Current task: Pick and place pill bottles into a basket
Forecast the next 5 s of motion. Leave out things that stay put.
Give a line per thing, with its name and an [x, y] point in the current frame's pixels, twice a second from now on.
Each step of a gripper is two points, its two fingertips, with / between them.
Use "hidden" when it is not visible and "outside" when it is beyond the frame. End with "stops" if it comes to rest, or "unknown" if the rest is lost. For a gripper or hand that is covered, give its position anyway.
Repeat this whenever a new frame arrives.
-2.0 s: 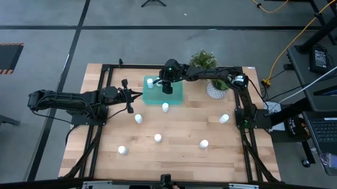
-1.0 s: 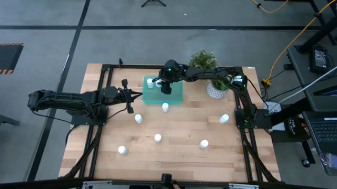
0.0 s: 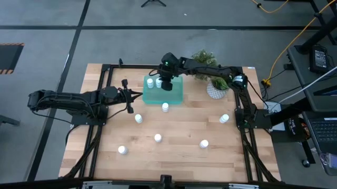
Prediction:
robot's left gripper: [143, 93]/[143, 94] [143, 93]/[143, 94] [142, 94]/[143, 95] [141, 91]/[143, 98] [142, 93]/[144, 100] [143, 102]/[143, 109] [142, 108]/[142, 115] [142, 113]/[142, 120] [139, 112]/[140, 119] [138, 115]/[139, 121] [138, 116]/[139, 122]
robot's right gripper: [160, 80]/[160, 78] [161, 81]/[161, 81] [163, 85]/[163, 85] [175, 92]/[175, 92] [179, 91]/[179, 91] stops

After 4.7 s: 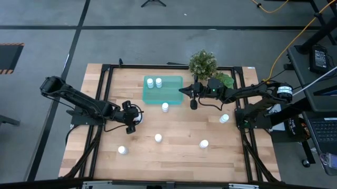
white pill bottle: [138, 119] [138, 120] [138, 119] [140, 111] [145, 99] [146, 92] [148, 90] stops
robot's left gripper: [138, 115]/[139, 121] [139, 117]/[139, 121] [138, 117]/[139, 122] [140, 107]/[141, 112] [142, 93]/[145, 98] [145, 90]/[147, 94] [148, 89]/[150, 93] stops

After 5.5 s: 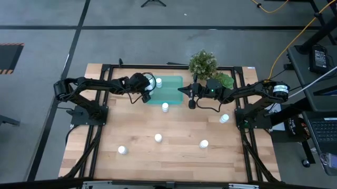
robot's left gripper: [149, 86]/[151, 91] [150, 84]/[153, 89] [150, 79]/[152, 85] [152, 88]/[152, 88] [154, 92]/[154, 92] [154, 101]/[154, 101] [153, 105]/[153, 105] [150, 107]/[150, 107] stops
robot's right gripper: [178, 90]/[178, 89] [178, 90]/[178, 90] [178, 90]/[178, 90] [179, 94]/[179, 94] [178, 99]/[178, 99] [177, 102]/[177, 101] [175, 108]/[175, 108] [176, 113]/[176, 112] [184, 124]/[184, 123] [198, 133]/[198, 132] [206, 139]/[206, 139]

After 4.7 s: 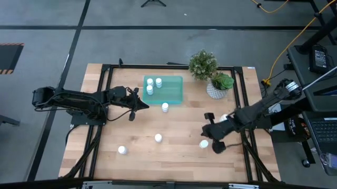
white pill bottle: [204, 144] [204, 144] [204, 144] [204, 144] [204, 144] [204, 144] [204, 144] [203, 144] [201, 141] [195, 129] [186, 115]
robot's right gripper: [202, 136]/[202, 136] [209, 142]/[209, 142] [211, 140]/[210, 138] [210, 144]/[209, 136] [207, 145]/[206, 136] [205, 148]/[204, 138] [205, 148]/[204, 139] [204, 147]/[204, 140] [203, 145]/[202, 140] [197, 131]/[196, 126] [187, 118]/[187, 113]

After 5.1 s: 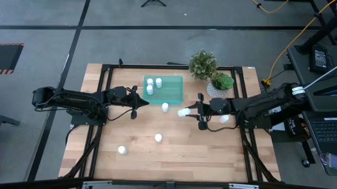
white pill bottle: [184, 112] [177, 98] [174, 91] [170, 84] stops
robot's right gripper: [186, 115]/[186, 110] [178, 100]/[178, 95] [170, 88]/[170, 83] [170, 83]/[170, 79] stops

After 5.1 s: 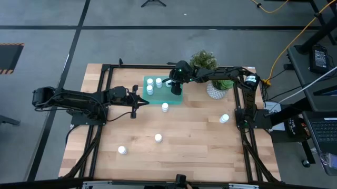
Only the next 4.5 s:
robot's right gripper: [169, 84]/[170, 79] [169, 84]/[170, 79] [168, 85]/[169, 80] [167, 85]/[169, 80] [168, 85]/[169, 81] [168, 86]/[169, 80] [168, 83]/[170, 77] [173, 74]/[174, 72] [184, 85]/[184, 84] [185, 92]/[185, 92]

